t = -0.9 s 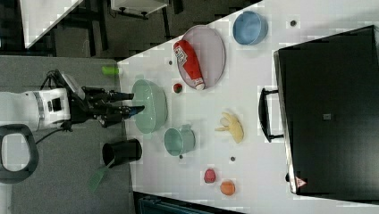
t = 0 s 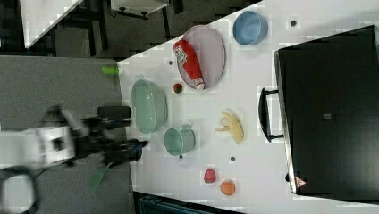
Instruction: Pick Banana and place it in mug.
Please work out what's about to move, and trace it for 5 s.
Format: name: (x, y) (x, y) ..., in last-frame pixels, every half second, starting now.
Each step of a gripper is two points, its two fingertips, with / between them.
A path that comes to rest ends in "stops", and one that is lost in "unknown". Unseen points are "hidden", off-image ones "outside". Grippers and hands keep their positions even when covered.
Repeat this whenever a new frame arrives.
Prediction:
peeled yellow banana: (232, 127) (232, 127) (232, 127) (231, 125) (230, 123) (222, 122) (190, 123) (157, 124) (135, 127) (134, 131) (154, 131)
black robot gripper: (147, 142)/(131, 122) (189, 137)/(179, 126) (227, 132)/(223, 130) (231, 130)/(225, 127) (235, 128)/(227, 125) (232, 128)/(223, 124) (201, 130)/(193, 128) (170, 133)/(163, 132) (147, 135)/(142, 136) (145, 139)/(141, 139) (163, 139)/(159, 139)

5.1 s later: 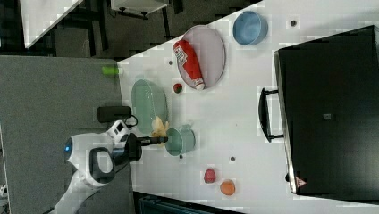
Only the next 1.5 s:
peeled yellow banana: (159, 131) (165, 136) (172, 140) (175, 143)
black robot gripper: (168, 140)/(163, 140) (163, 136)/(155, 135) (159, 133)/(146, 131) (156, 131)/(141, 129)

